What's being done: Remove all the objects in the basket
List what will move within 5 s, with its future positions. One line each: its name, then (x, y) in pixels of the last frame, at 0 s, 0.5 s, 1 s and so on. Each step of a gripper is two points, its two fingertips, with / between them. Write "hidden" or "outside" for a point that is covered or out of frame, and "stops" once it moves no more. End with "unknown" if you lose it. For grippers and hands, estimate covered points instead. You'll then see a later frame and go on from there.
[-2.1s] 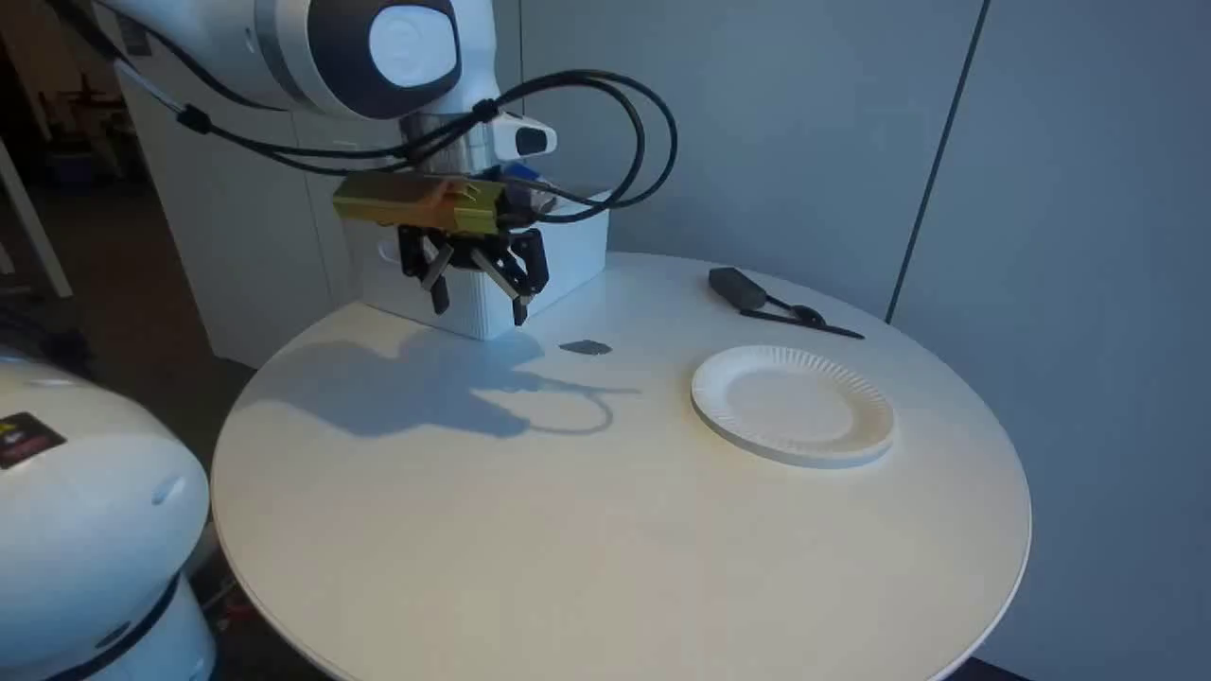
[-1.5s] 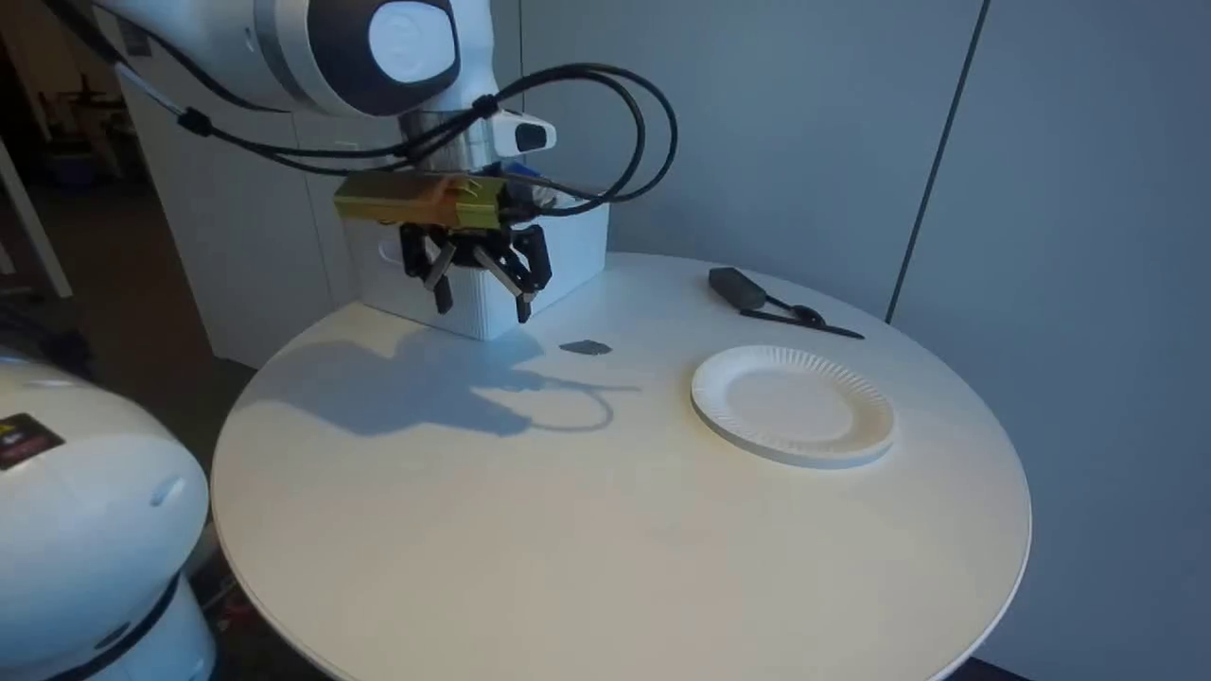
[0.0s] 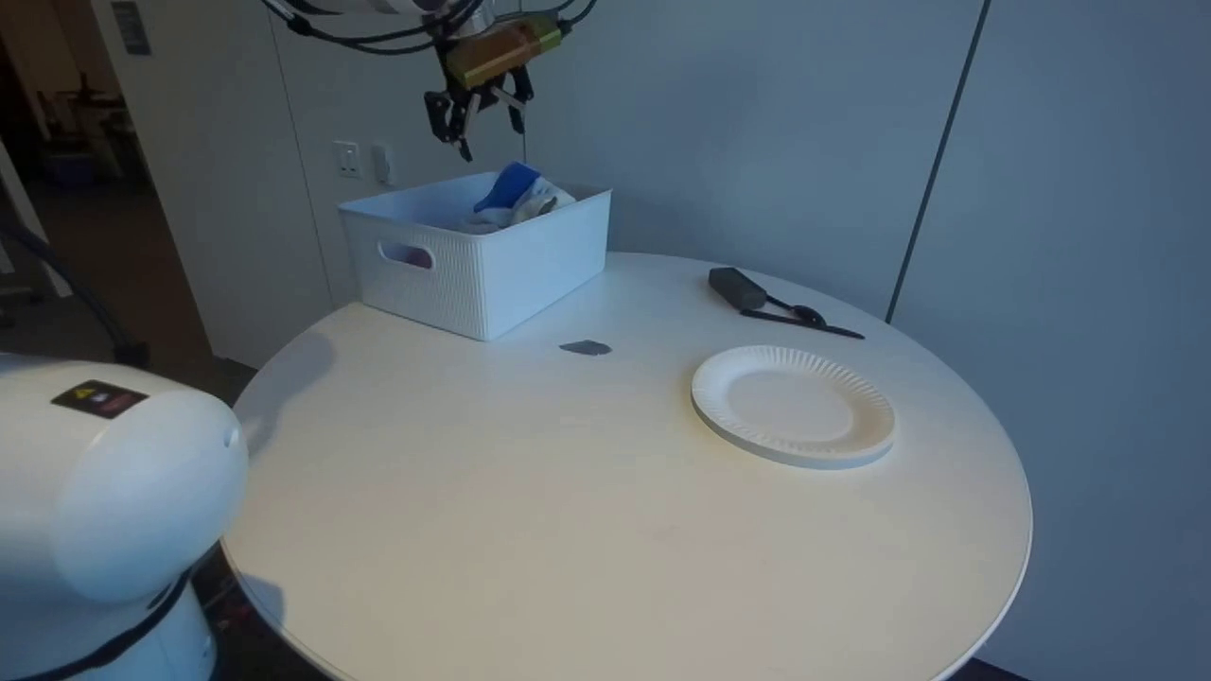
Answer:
blue plastic scoop: (509, 185) (513, 188) (518, 193) (515, 193) (511, 196) (502, 202) (498, 207) (494, 211) (503, 168) (515, 117) hidden
white cloth: (522, 210) (522, 211) (522, 212) (522, 212) (522, 215) (524, 216) (525, 216) (526, 216) (531, 193) (541, 161) (594, 88)
gripper: (517, 132)/(470, 158) (524, 154)/(482, 176) (571, 147)/(539, 180) (554, 138)/(521, 167) (555, 182)/(524, 206) (535, 193)/(513, 222) (534, 196)/(516, 222) (533, 211)/(526, 220) (535, 188)/(533, 191) (552, 80)/(551, 84) outside

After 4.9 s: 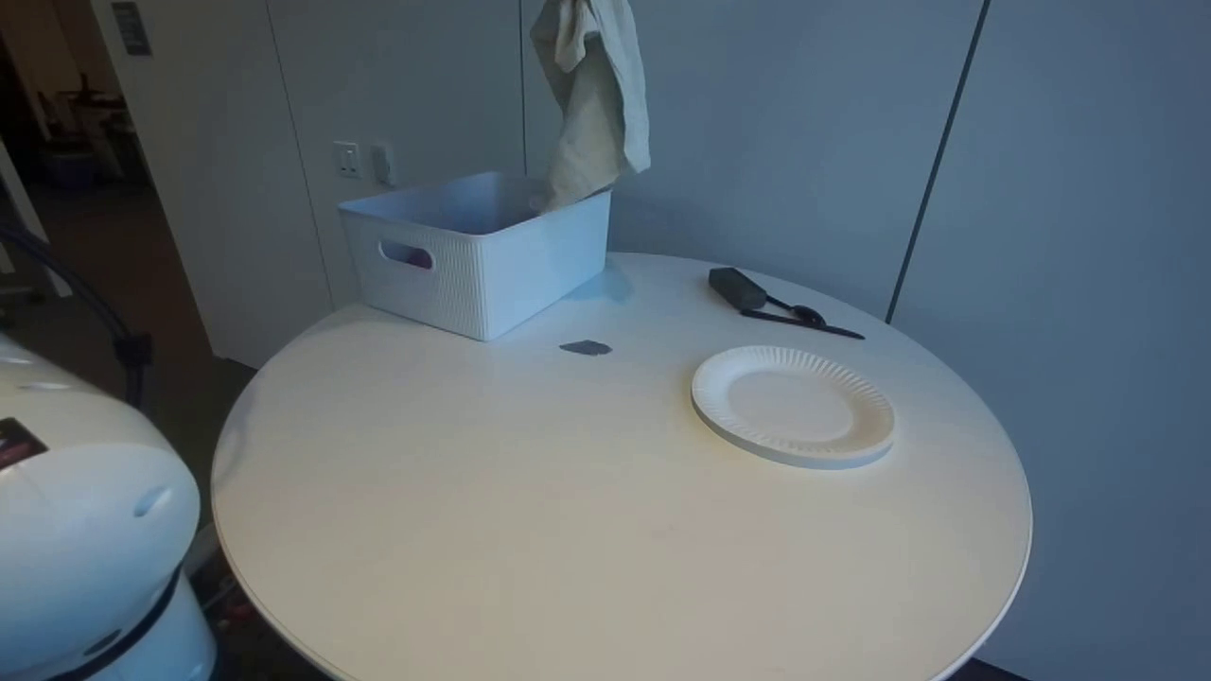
white cloth: (588, 91) (630, 81) (630, 217) (588, 322) stops
gripper: outside outside (633, 109)/(630, 113) (603, 198)/(577, 220) (556, 79)/(515, 128) (478, 113)/(440, 146) (493, 181)/(456, 200) (496, 221)/(459, 231) (476, 248)/(442, 256) (496, 267)/(473, 279) (502, 254)/(492, 261)

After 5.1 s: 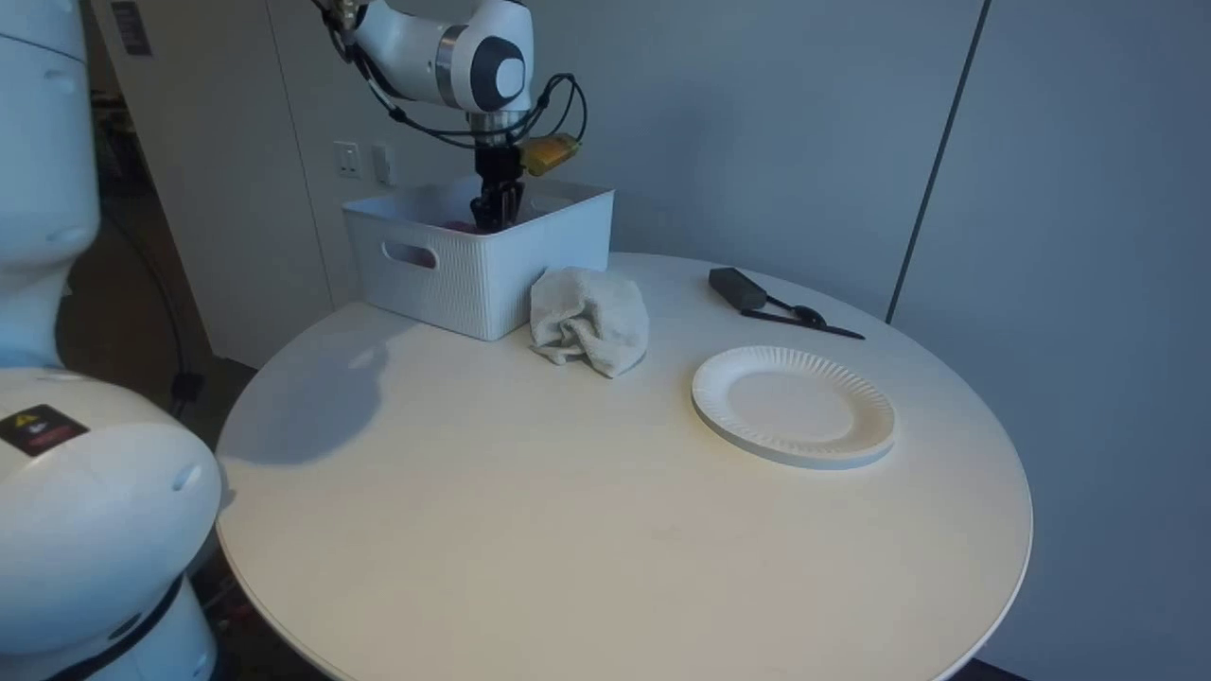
magenta cloth: (475, 253) (505, 153) (558, 87) (619, 184) (610, 264) (602, 339) stops
gripper: (502, 245)/(495, 251) (513, 120)/(511, 123) (576, 10)/(572, 14) (621, 174)/(616, 177) (623, 231)/(587, 245) (605, 48)/(548, 94) (556, 61)/(513, 97) (540, 151)/(501, 173) (545, 206)/(508, 223) (536, 236)/(503, 253) (546, 254)/(521, 273)

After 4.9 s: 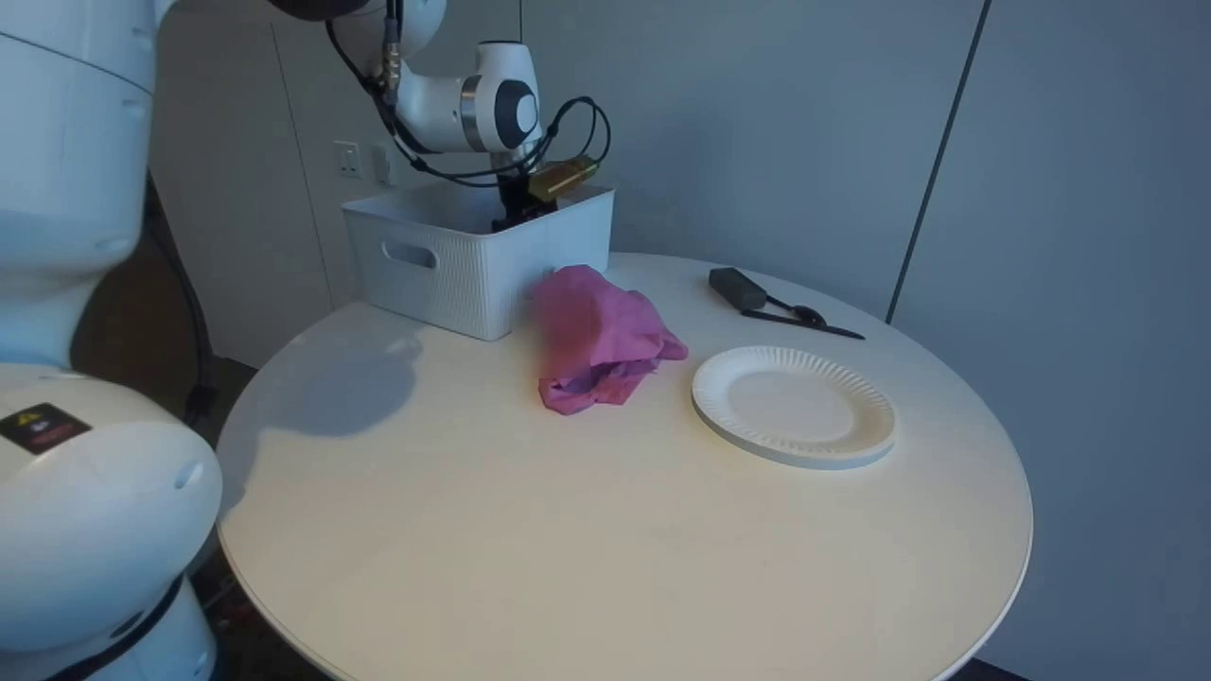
red plush radish with green leaves: hidden hidden hidden (577, 127) (590, 171) (615, 255) (640, 339) (665, 379) (668, 392) stops
gripper: (545, 253)/(518, 272) (543, 256)/(531, 266) (544, 233)/(542, 235) (552, 140)/(549, 143) (594, 61)/(591, 65) (619, 208)/(612, 212) (659, 203)/(619, 226) (623, 20)/(566, 77) (554, 67)/(507, 106) (508, 163)/(466, 185) (484, 207)/(450, 221)

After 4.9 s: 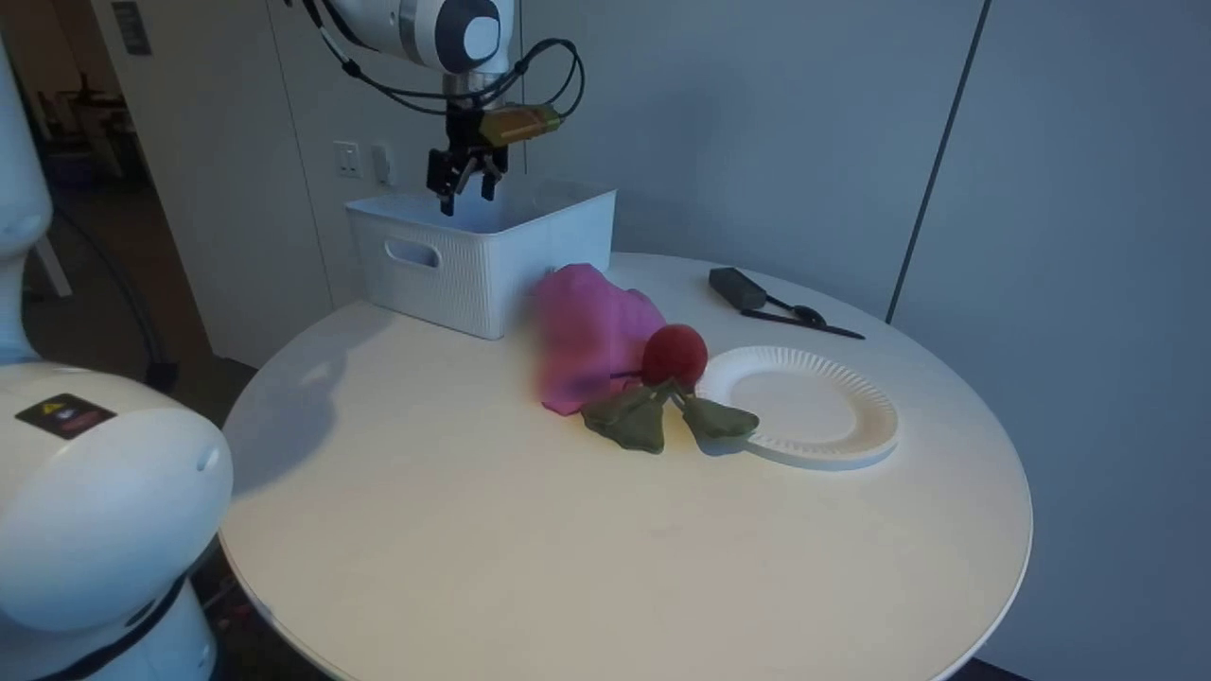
pale peach cloth: hidden hidden hidden hidden hidden (509, 218) (543, 142) (596, 80) (632, 122) (630, 254) (636, 313)
gripper: (486, 199)/(449, 214) (491, 223)/(464, 239) (503, 236)/(483, 253) (512, 253)/(496, 267) (510, 249)/(505, 254) (520, 205)/(517, 208) (544, 83)/(541, 87) outside outside (652, 176)/(642, 182) (660, 190)/(620, 212)

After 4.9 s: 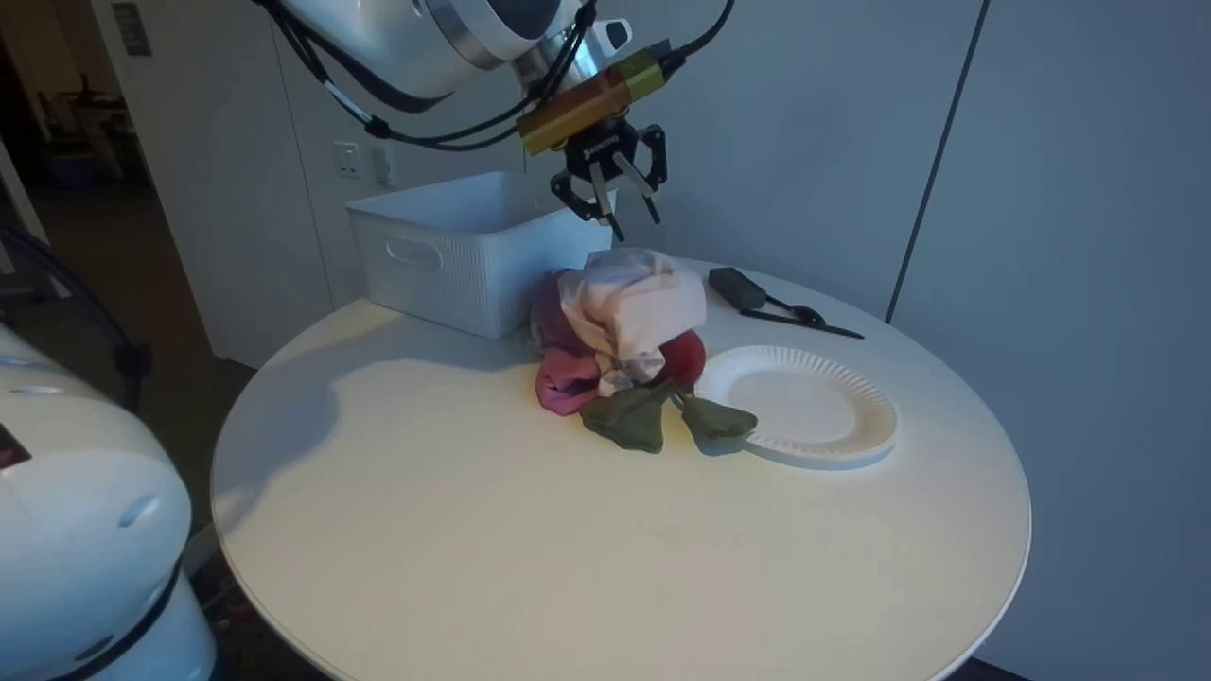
gripper: (655, 221)/(624, 237) (633, 37)/(575, 88) (546, 55)/(499, 92) (554, 138)/(520, 166) (542, 163)/(515, 188) (529, 213)/(503, 234) (533, 249)/(510, 270) (535, 258)/(523, 273) (531, 261)/(530, 263) (530, 230)/(528, 232) (526, 187)/(524, 190)

